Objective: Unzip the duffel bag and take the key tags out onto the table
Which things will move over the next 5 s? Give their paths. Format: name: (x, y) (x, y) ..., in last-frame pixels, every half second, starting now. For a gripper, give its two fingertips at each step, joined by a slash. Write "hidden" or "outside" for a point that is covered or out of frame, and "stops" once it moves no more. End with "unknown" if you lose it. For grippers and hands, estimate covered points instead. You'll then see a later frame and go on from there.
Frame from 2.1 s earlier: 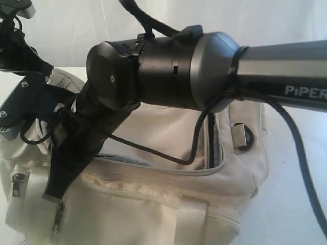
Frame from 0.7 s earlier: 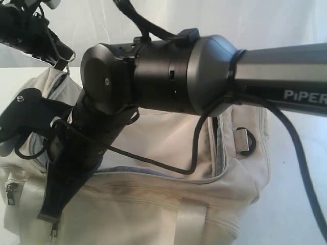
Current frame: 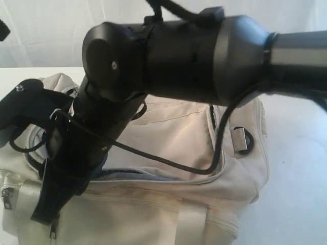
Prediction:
beige duffel bag: (132, 166) (132, 166) (132, 166) (132, 166) (132, 166) (132, 165) (131, 164) (130, 158) (130, 157) (130, 159) (130, 160)
robot's left gripper: outside/(8, 32) outside outside outside outside outside outside (78, 122)/(79, 123) (113, 79)/(114, 78) (114, 68)/(116, 68) (110, 76)/(112, 76)
robot's right gripper: (51, 197)/(62, 177) (67, 169)/(87, 136) (64, 177)/(81, 148) (84, 171)/(96, 142) (94, 173)/(105, 143) (93, 187)/(102, 162) (112, 108)/(112, 107) (120, 41)/(121, 41) (116, 46)/(128, 30) (102, 146)/(107, 140) (197, 82)/(199, 81)

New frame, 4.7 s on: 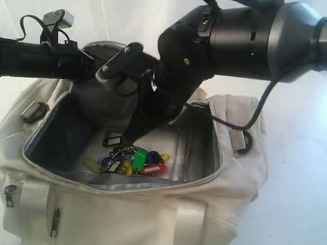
ring of colourful key tags: (128, 157) (128, 157) (128, 157) (127, 158) (129, 158) (129, 149) (140, 106) (203, 75) (282, 107) (277, 172) (273, 191)
robot's left gripper: (114, 69)/(116, 69) (108, 66)/(109, 66) (59, 145)/(60, 146) (57, 154)/(58, 154) (60, 151)/(61, 152) stops
robot's right gripper: (150, 121)/(152, 119) (215, 70)/(217, 69) (136, 133)/(145, 127) (128, 162)/(146, 148) (136, 161)/(143, 151) (128, 114)/(131, 111) (135, 64)/(139, 61) (206, 6)/(211, 1) (309, 8)/(315, 3) (284, 140)/(289, 139) (259, 157)/(264, 158)

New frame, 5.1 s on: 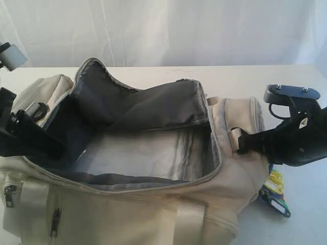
robot's left gripper: (61, 153)/(62, 154) (60, 151)/(61, 152) outside outside outside outside outside outside outside outside outside
robot's right gripper: (258, 158)/(265, 158) (258, 150)/(287, 151) (315, 115)/outside outside stops

